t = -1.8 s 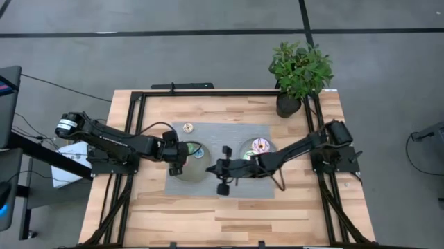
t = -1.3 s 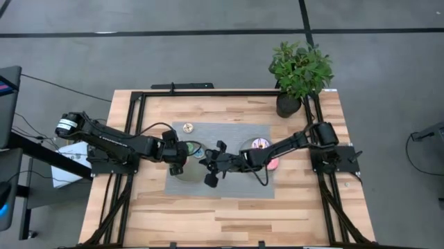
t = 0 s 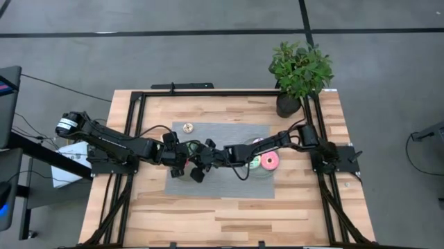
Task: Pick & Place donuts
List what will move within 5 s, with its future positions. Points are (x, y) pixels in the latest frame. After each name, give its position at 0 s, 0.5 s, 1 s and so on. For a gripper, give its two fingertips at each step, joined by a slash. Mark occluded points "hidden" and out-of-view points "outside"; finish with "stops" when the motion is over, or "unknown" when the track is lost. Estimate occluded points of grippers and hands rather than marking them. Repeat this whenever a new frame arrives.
robot's left gripper: (184, 147)/(186, 160) (185, 147)/(187, 160) (184, 148)/(187, 160) (175, 148)/(179, 159) (175, 144)/(179, 155) (178, 130)/(182, 143) (185, 123)/(189, 135) (186, 119)/(189, 130) (187, 117)/(191, 127) (180, 116)/(185, 125) (180, 119)/(185, 127)
robot's right gripper: (189, 159)/(189, 159) (189, 156)/(189, 156) (189, 159)/(189, 159) (188, 162)/(188, 162) (192, 156)/(192, 156) (205, 148)/(205, 148) (233, 144)/(233, 143) (252, 147)/(252, 147) (265, 149)/(265, 149) (272, 146)/(272, 146) (274, 145)/(274, 145)

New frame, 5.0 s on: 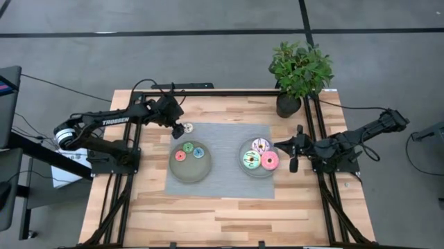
robot's left gripper: (180, 119)/(185, 127) (182, 118)/(188, 127) (183, 120)/(189, 128) (183, 120)/(189, 128) (184, 122)/(190, 130) (186, 121)/(192, 129) (188, 124)/(191, 129) (191, 124)/(193, 128) (189, 124)/(191, 128) stops

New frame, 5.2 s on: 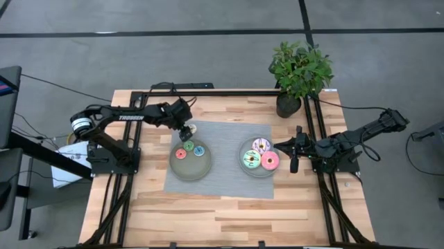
small white drizzled donut: (191, 129) (191, 129) (191, 129) (192, 128) (192, 124) (190, 153) (190, 164) stops
robot's left gripper: (185, 122)/(190, 130) (187, 122)/(192, 130) (189, 124)/(193, 131) (191, 128)/(192, 130) (192, 125)/(193, 127) (189, 153)/(190, 155) (189, 162)/(189, 164) (189, 164)/(191, 168) (187, 161)/(190, 169) (187, 161)/(189, 168) (177, 144)/(180, 152)

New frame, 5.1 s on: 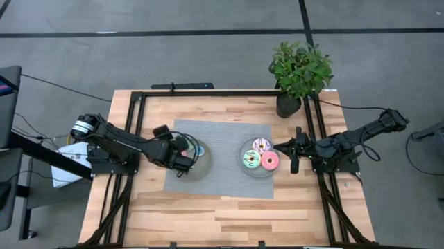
small white drizzled donut: (189, 165) (189, 165) (189, 165) (189, 165) (189, 165) (189, 165) (189, 165) (189, 167) (190, 172) stops
small red donut: (181, 154) (181, 154) (181, 154) (181, 154) (181, 154) (181, 154) (181, 154) (181, 156) (181, 162) stops
small green donut: (189, 145) (189, 145) (189, 145) (189, 145) (189, 145) (189, 145) (189, 145) (189, 147) (188, 153) stops
small blue donut: (199, 151) (199, 151) (199, 151) (199, 151) (199, 151) (199, 151) (199, 151) (199, 153) (199, 157) stops
olive green plate: (191, 160) (191, 160) (191, 160) (191, 160) (191, 160) (191, 160) (191, 160) (191, 162) (191, 167) stops
robot's left gripper: (172, 138)/(175, 145) (161, 129)/(165, 136) (166, 130)/(170, 136) (168, 131)/(172, 137) (176, 126)/(180, 131) (179, 124)/(183, 129) (178, 127)/(182, 131) (175, 132)/(180, 137) (173, 138)/(178, 142) (172, 137)/(177, 141) (173, 134)/(178, 139)

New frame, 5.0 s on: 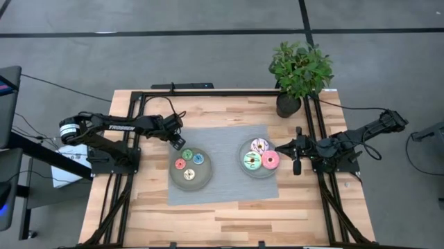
robot's left gripper: (173, 134)/(178, 139) (173, 131)/(178, 136) (175, 135)/(180, 139) (173, 134)/(178, 138) (174, 132)/(179, 137) (184, 122)/(189, 127) (176, 122)/(178, 129) (174, 134)/(175, 142) (171, 137)/(172, 145) (172, 139)/(172, 147) (173, 140)/(174, 148)
robot's right gripper: (275, 149)/(275, 149) (275, 149)/(275, 149) (275, 149)/(275, 149) (275, 149)/(275, 149) (275, 149)/(275, 149) (276, 147)/(276, 147) (285, 145)/(285, 145) (292, 146)/(292, 146) (289, 151)/(289, 151) (289, 151)/(289, 151) (285, 155)/(285, 155)

